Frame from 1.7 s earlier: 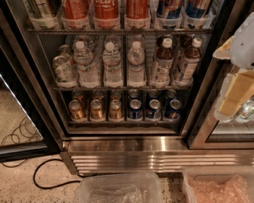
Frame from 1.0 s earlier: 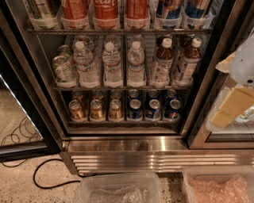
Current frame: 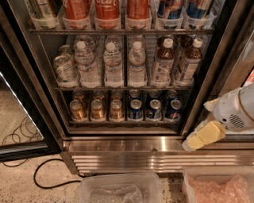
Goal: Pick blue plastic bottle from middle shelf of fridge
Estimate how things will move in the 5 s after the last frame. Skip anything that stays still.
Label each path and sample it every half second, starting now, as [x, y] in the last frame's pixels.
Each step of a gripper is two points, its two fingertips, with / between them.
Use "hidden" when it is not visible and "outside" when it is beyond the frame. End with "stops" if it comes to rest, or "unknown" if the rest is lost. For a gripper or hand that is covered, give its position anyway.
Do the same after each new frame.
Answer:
robot gripper: [185, 147]/[204, 105] [172, 142]/[200, 111] [164, 128]/[197, 108] [160, 113]/[197, 100] [164, 99]/[200, 91] [162, 98]/[199, 91] [157, 96]/[198, 89] [153, 92]/[197, 86] [151, 87]/[196, 83] [152, 85]/[198, 82] [152, 84]/[196, 82]

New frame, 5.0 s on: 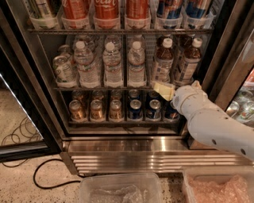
robot gripper: [152, 84]/[196, 82] [156, 81]/[195, 80] [160, 79]/[194, 78] [163, 77]/[194, 76] [165, 75]/[194, 75] [170, 73]/[194, 74] [172, 73]/[193, 73] [172, 72]/[192, 73] [171, 72]/[193, 74] [170, 72]/[194, 74] [170, 70]/[196, 73]

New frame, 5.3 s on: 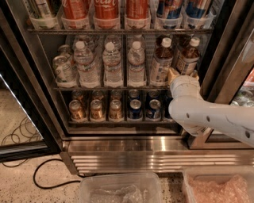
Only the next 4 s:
tea bottle with blue label: [187, 60] [186, 60] [186, 59] [186, 59] [187, 59] [189, 57] [191, 54] [195, 57] [200, 60]
robot gripper: [171, 69]/[196, 71] [172, 68]/[195, 70] [172, 68]/[195, 70] [173, 67]/[195, 69] [172, 66]/[197, 68] [173, 62]/[198, 65] [174, 59]/[200, 62] [178, 63]/[204, 65] [181, 68]/[209, 68]

